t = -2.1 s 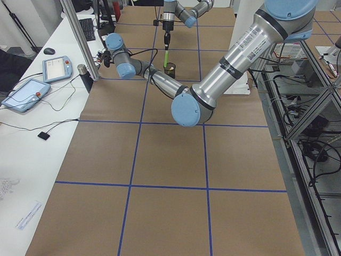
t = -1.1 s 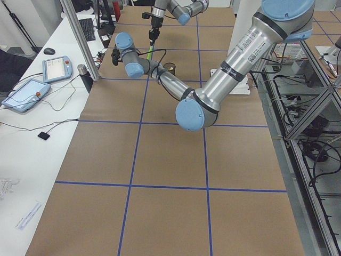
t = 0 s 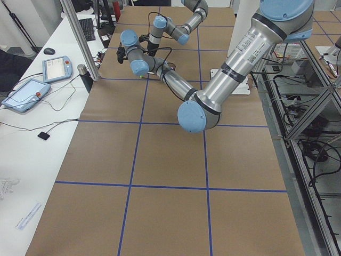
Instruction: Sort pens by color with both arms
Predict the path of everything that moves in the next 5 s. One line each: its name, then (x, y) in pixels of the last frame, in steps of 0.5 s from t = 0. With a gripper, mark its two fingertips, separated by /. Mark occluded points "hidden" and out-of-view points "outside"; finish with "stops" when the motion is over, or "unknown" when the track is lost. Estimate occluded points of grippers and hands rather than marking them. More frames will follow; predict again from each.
green highlighter pen: (145, 68) (147, 73) (148, 76) stops
robot's left gripper: (141, 73)/(142, 60) (142, 73)/(142, 60) (142, 73)/(142, 60) (148, 73)/(149, 61) (156, 74)/(156, 62) (165, 72)/(162, 60) (170, 72)/(167, 63) (175, 72)/(172, 64) (174, 71)/(171, 64) (171, 72)/(169, 65) (171, 71)/(169, 65)
robot's right gripper: (146, 65)/(147, 65) (147, 67)/(149, 66) (149, 66)/(152, 63) (148, 53)/(152, 50) (145, 44)/(149, 39) (145, 40)/(147, 34) stops

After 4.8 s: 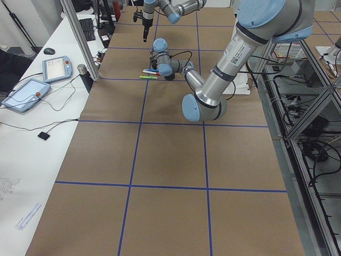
robot's left gripper: (171, 72)/(169, 65) (171, 70)/(169, 64) (172, 70)/(170, 65) (172, 70)/(171, 66) (172, 69)/(171, 67) (172, 69)/(171, 66) (174, 64)/(174, 62) (172, 57)/(172, 54) (164, 52)/(163, 49) (153, 51)/(153, 49) (140, 61)/(139, 58)

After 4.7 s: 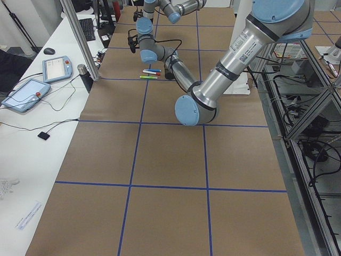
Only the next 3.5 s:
robot's left gripper: (148, 54)/(148, 51) (138, 66)/(138, 63) (144, 74)/(144, 72) (150, 77)/(150, 74) (152, 77)/(152, 72) (145, 80)/(146, 68) (127, 96)/(132, 83) (110, 133)/(119, 118)
robot's right gripper: (145, 41)/(146, 35) (145, 41)/(147, 35) (145, 41)/(147, 35) (145, 41)/(147, 35) (145, 41)/(147, 35) (142, 35)/(143, 29) (140, 20)/(140, 14) (143, 5)/(142, 0)

